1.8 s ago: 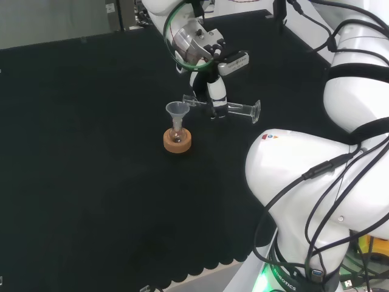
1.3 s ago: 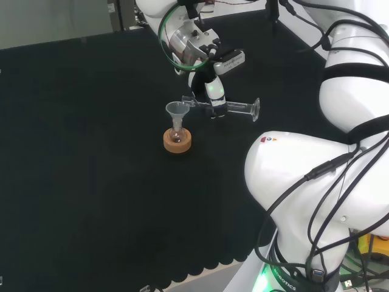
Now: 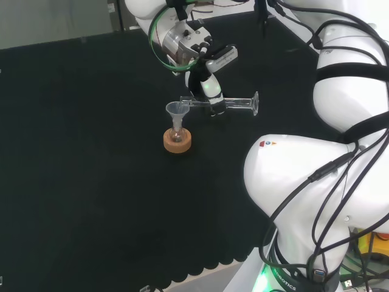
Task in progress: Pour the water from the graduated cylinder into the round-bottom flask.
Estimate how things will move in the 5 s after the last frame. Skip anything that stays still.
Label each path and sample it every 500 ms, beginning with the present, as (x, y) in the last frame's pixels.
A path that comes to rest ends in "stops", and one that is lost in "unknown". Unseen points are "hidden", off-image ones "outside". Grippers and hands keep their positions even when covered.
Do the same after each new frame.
clear glass graduated cylinder: (219, 103) (219, 103) (219, 102) (219, 100) (219, 100) (219, 99) (219, 98) (217, 98) (216, 98) (218, 93) (216, 88)
robot's hand: (222, 109) (223, 109) (223, 108) (224, 106) (223, 105) (223, 105) (223, 104) (221, 104) (220, 104) (222, 101) (218, 94)

